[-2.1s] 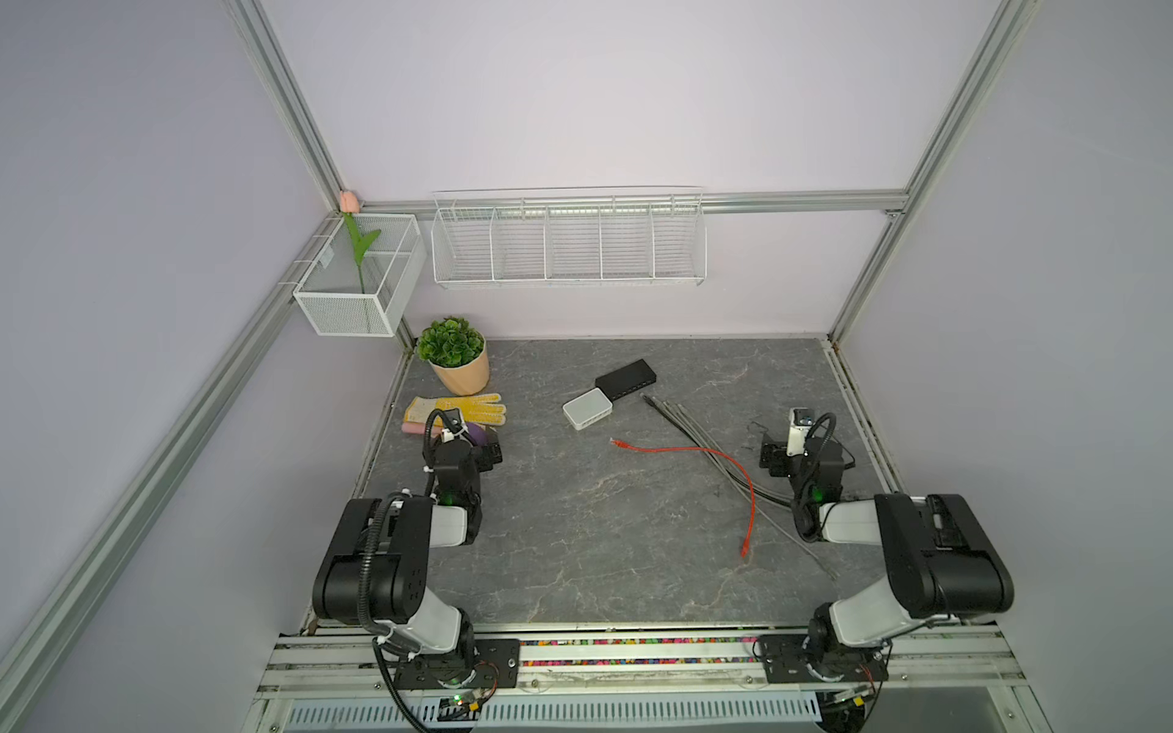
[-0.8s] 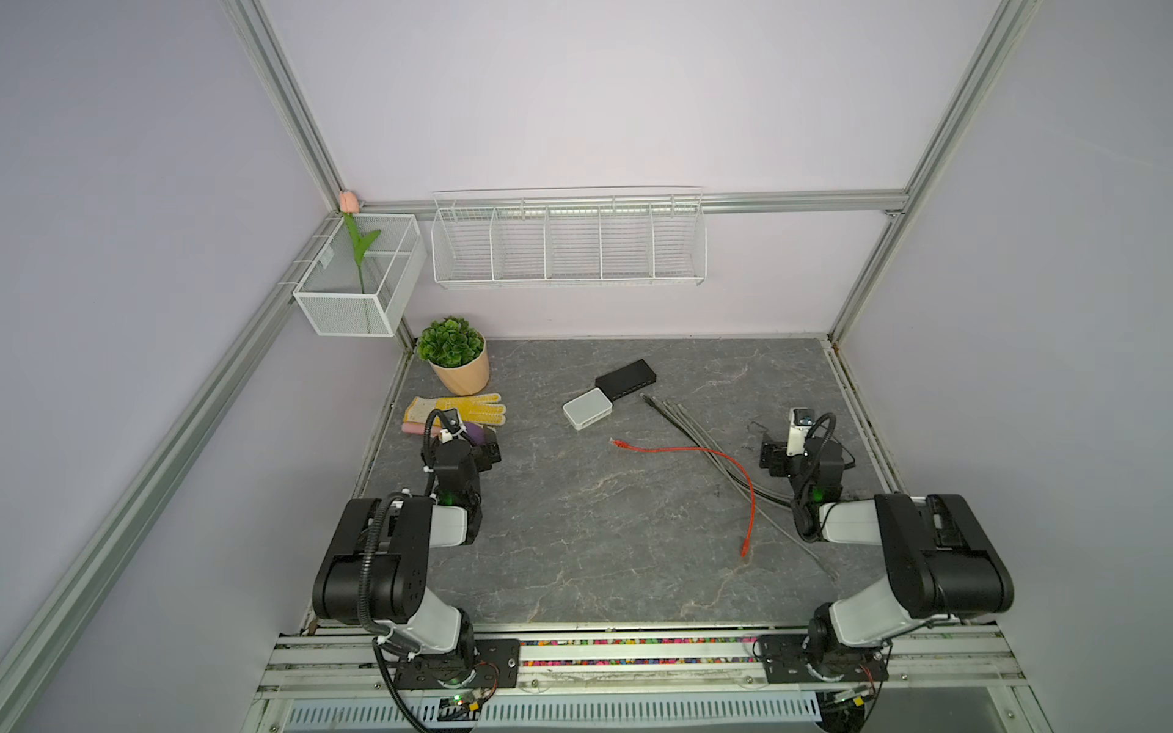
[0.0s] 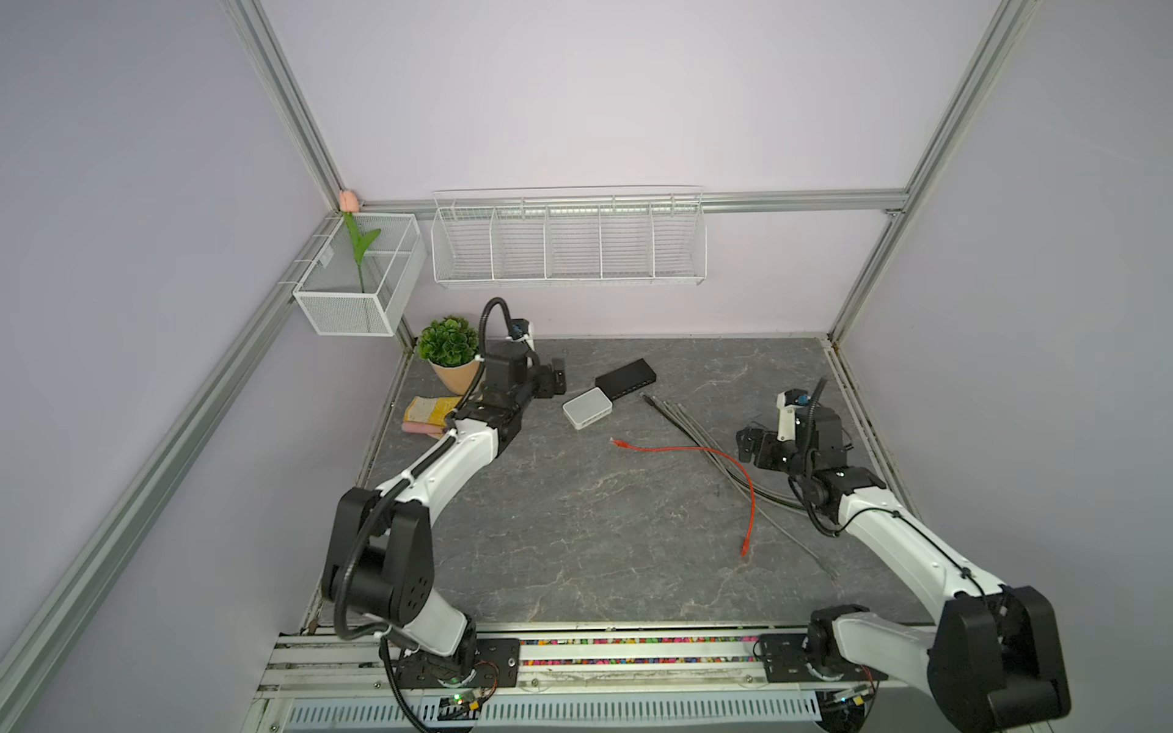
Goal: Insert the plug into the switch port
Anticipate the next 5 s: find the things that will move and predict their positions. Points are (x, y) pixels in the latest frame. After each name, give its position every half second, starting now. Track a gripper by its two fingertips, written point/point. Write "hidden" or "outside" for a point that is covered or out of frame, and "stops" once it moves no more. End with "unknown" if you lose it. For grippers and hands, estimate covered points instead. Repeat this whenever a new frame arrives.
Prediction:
white network switch: (586, 409) (586, 409) (586, 409) (586, 409) (586, 409) (585, 418) (570, 431) (537, 451) (528, 462) stops
robot's left gripper: (519, 362)/(563, 362) (575, 390)/(608, 395) (583, 387)/(614, 394) (583, 388)/(614, 398) (585, 387)/(615, 398) (591, 397)/(613, 405) (577, 409)/(596, 414) (536, 428)/(556, 426) (507, 437)/(534, 426) (500, 456)/(524, 443) (520, 468)/(543, 456)
robot's right gripper: (739, 434)/(780, 441) (732, 438)/(772, 442) (727, 439)/(763, 441) (726, 437)/(762, 439) (725, 438)/(761, 440) (725, 438)/(761, 439) (722, 439)/(759, 440) (707, 448)/(744, 444) (675, 466)/(708, 450) (672, 471)/(704, 455) (664, 478)/(695, 460)

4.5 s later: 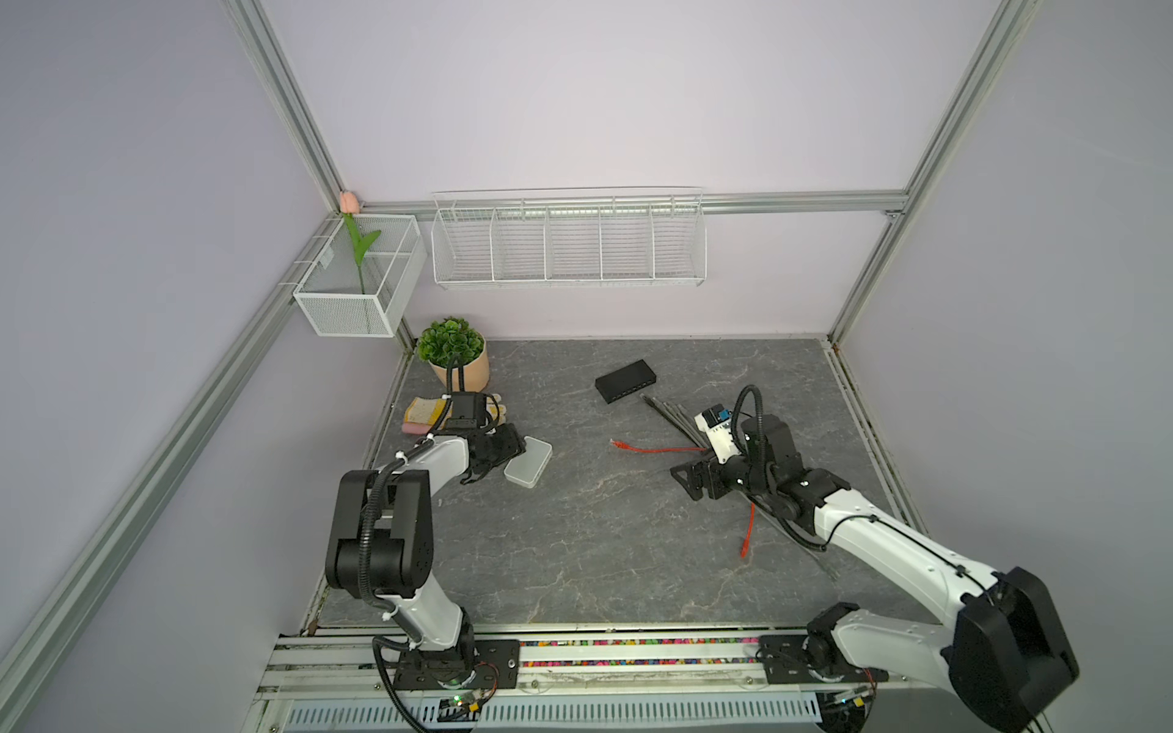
red ethernet cable: (718, 453) (718, 453) (718, 453) (718, 453) (718, 453) (721, 475) (710, 492) (707, 494) (709, 500) (709, 506) (697, 503)
robot's left gripper: (500, 456)/(524, 443) (520, 468)/(543, 456) (510, 449)/(534, 437) (524, 468)/(549, 462) (521, 475)/(545, 471) (519, 479)/(543, 475) (527, 465)/(549, 467) (545, 453)/(562, 462) (580, 454)/(597, 464) (589, 454)/(598, 459) (588, 451)/(589, 451)
robot's right gripper: (672, 471)/(704, 455) (664, 478)/(695, 460) (653, 461)/(683, 442) (633, 459)/(650, 440) (622, 453)/(634, 437) (625, 452)/(627, 449) (608, 435)/(609, 433) (617, 462)/(616, 460) (613, 474)/(612, 472) (611, 481)/(610, 479) (607, 483)/(606, 469)

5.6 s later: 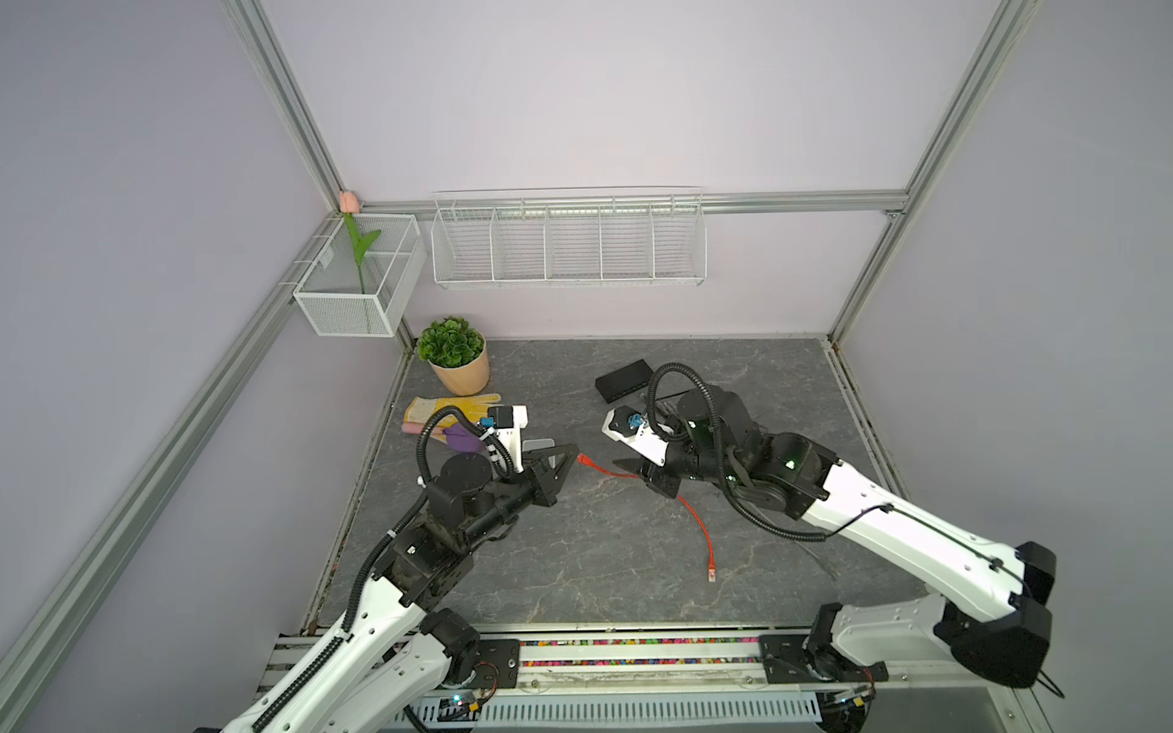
red ethernet cable: (673, 493) (665, 484) (663, 483) (662, 482) (661, 479) (656, 478) (652, 483) (670, 487) (705, 487) (722, 493) (728, 495)
robot's left gripper: (573, 447)/(574, 447) (562, 447)/(563, 446) (561, 447)/(562, 447) (560, 449)/(562, 449) (560, 449)/(561, 449) (559, 449)/(561, 449) (559, 448)/(560, 447) (541, 445)/(567, 438) (503, 451)/(527, 436) (518, 444)/(539, 432) (529, 450)/(548, 441)
robot's right gripper: (616, 462)/(624, 440) (593, 464)/(600, 445) (583, 474)/(588, 457) (576, 468)/(582, 452) (576, 465)/(581, 451) (578, 464)/(582, 451) (580, 463)/(580, 461) (592, 459)/(593, 458) (620, 456)/(620, 455) (630, 466)/(631, 465) (632, 468)/(633, 467)

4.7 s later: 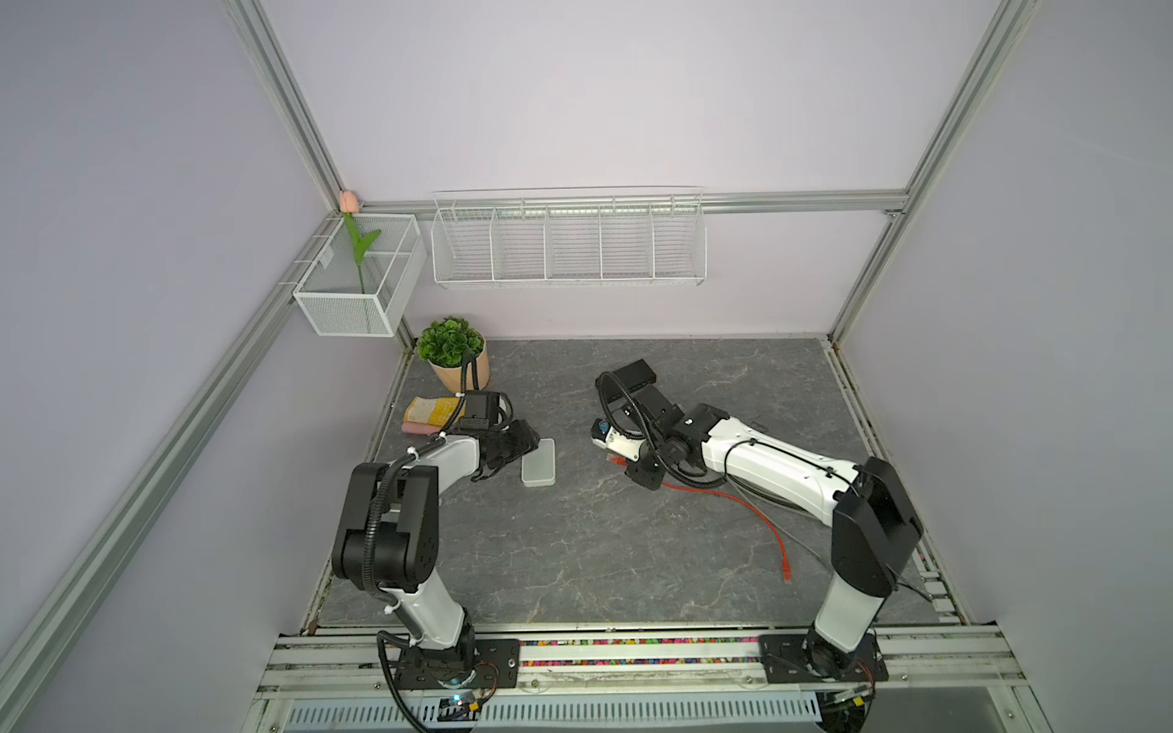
white network switch: (539, 462) (548, 467) (563, 471) stops
robot's left gripper: (518, 450)/(539, 438) (539, 451)/(556, 444) (547, 457)/(564, 452) (557, 456)/(571, 452) stops
robot's right gripper: (632, 468)/(633, 466) (632, 468)/(633, 467) (628, 480)/(629, 479) (621, 479)/(622, 477) (617, 480)/(617, 478) stops

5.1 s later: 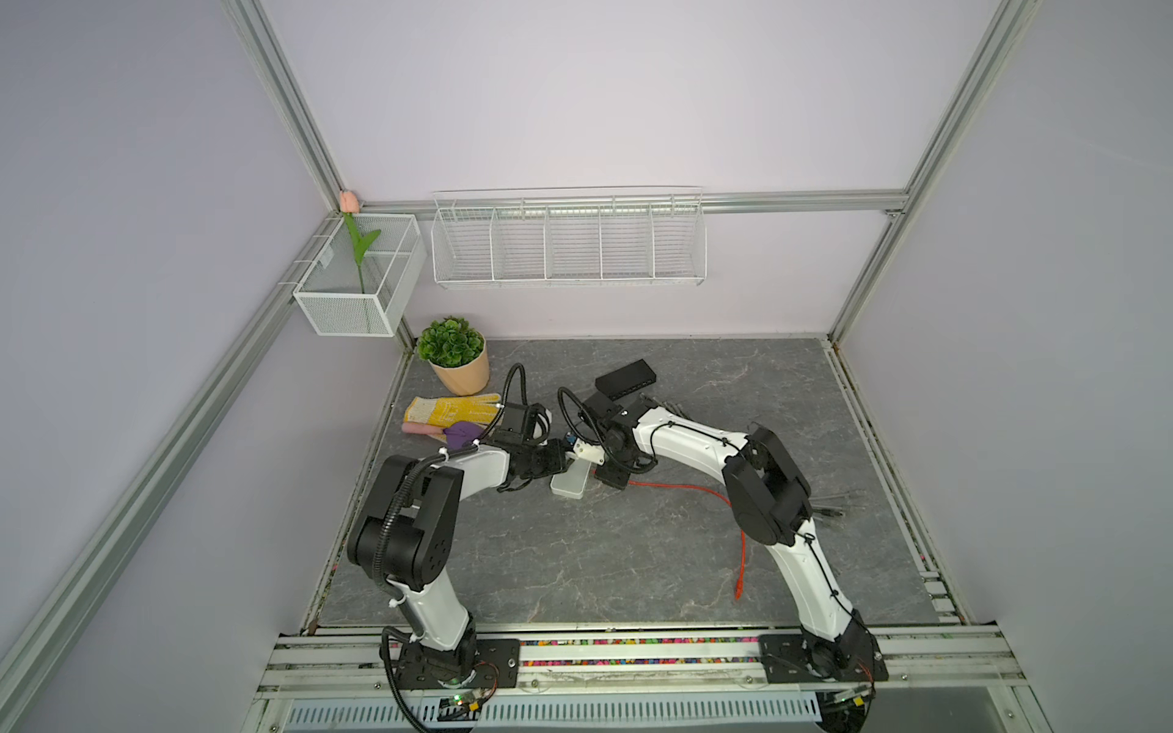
white network switch: (572, 475) (574, 475) (575, 473) (577, 473) (578, 472) (579, 471) (579, 471) (579, 471) (581, 479) (584, 492) (585, 495)
robot's left gripper: (561, 464)/(575, 460) (564, 463)/(577, 460) (566, 460)/(579, 458) (568, 459)/(581, 458) (569, 460)/(582, 458) (570, 460)/(584, 458) (571, 460)/(584, 459) (571, 459)/(585, 459) (571, 460)/(585, 459) (564, 487)/(578, 485) (555, 476)/(571, 474)
robot's right gripper: (609, 478)/(610, 477) (609, 479)/(610, 478) (608, 482)/(609, 481) (609, 482)/(610, 481) (610, 481)/(611, 480) (610, 480)/(611, 479) (610, 480)/(611, 479) (610, 480)/(610, 479) (610, 479)/(610, 478) (589, 456)/(592, 448) (642, 410)/(650, 402)

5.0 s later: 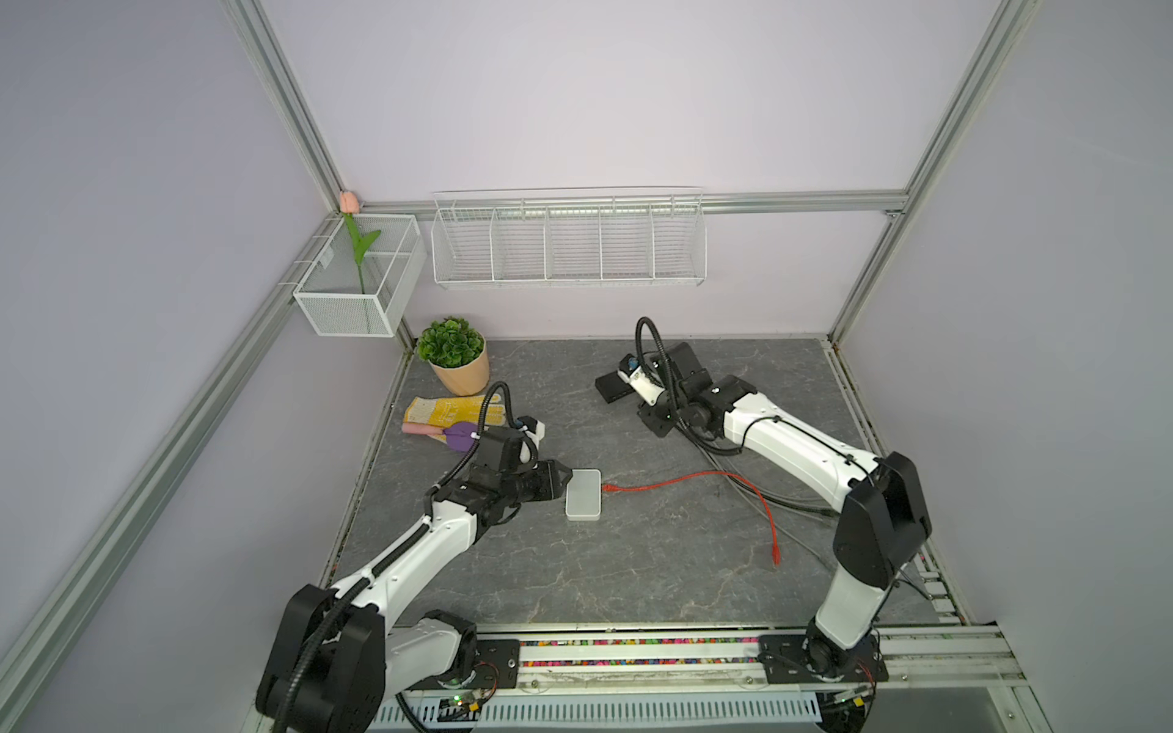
robot's left gripper: (555, 476)/(571, 474) (566, 482)/(582, 482) (565, 488)/(581, 488) (565, 487)/(581, 488) (564, 487)/(580, 487) (568, 476)/(586, 477) (569, 470)/(587, 473) (567, 475)/(585, 478) (567, 475)/(585, 478) (567, 472)/(585, 476) (598, 442)/(613, 453)
robot's right gripper: (642, 410)/(650, 402) (703, 425)/(710, 421) (707, 432)/(714, 428) (707, 434)/(710, 433) (717, 412)/(718, 411) (713, 404)/(714, 403) (711, 421)/(724, 415) (709, 442)/(720, 436) (715, 446)/(722, 443) (731, 401)/(733, 400) (702, 437)/(704, 435)

